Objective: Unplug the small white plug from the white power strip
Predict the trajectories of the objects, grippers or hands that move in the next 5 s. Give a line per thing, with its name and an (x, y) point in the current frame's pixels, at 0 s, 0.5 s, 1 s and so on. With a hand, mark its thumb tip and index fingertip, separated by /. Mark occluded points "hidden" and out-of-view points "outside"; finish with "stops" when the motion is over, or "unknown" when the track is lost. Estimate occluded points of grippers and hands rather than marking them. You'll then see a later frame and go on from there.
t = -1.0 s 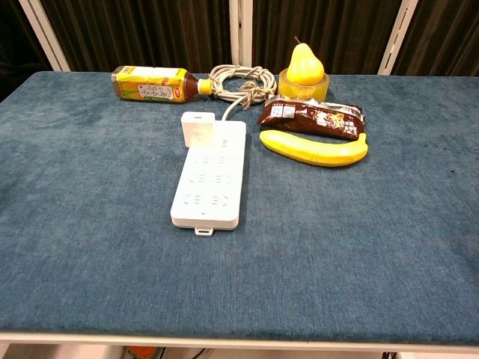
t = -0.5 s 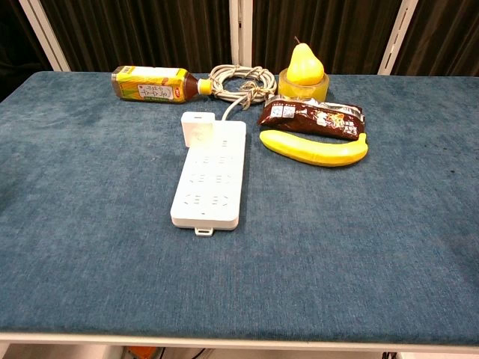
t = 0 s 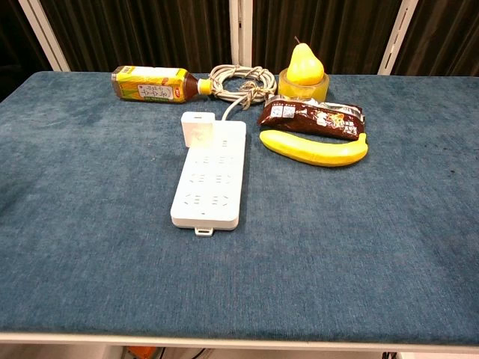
small white plug: (198, 129) (198, 129) (198, 129) (198, 129) (198, 129) (198, 129) (200, 128) (200, 124) (203, 121) stops
left robot hand: outside outside (117, 123)/(159, 60) (166, 137)/(205, 88) (192, 143)/(220, 105) (202, 142)/(217, 117) (205, 140)/(218, 117) (206, 134)/(217, 111) (208, 128)/(216, 106) (209, 125)/(215, 105) (207, 122)/(211, 105)
right robot hand: outside (371, 191)/(311, 132) (270, 229)/(221, 186) (238, 241)/(197, 203) (235, 242)/(195, 205) (235, 242)/(195, 204) (234, 242)/(195, 204) (234, 240)/(196, 203) (234, 239)/(197, 201) stops

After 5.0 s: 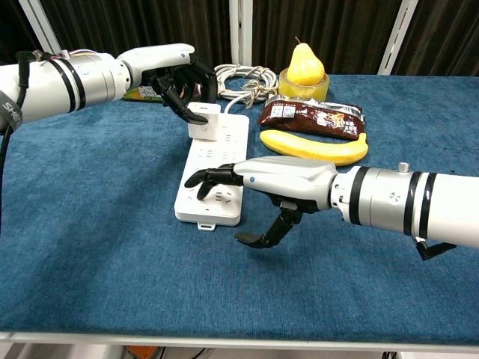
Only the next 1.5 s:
small white plug: (204, 121) (201, 115) (170, 91) (170, 101)
left robot hand: (207, 122)/(211, 105) (204, 114)/(205, 97) (172, 91)/(173, 71) (109, 85)/(122, 39)
right robot hand: (236, 236)/(199, 199) (237, 237)/(201, 200) (245, 227)/(210, 191) (354, 143)/(319, 93)

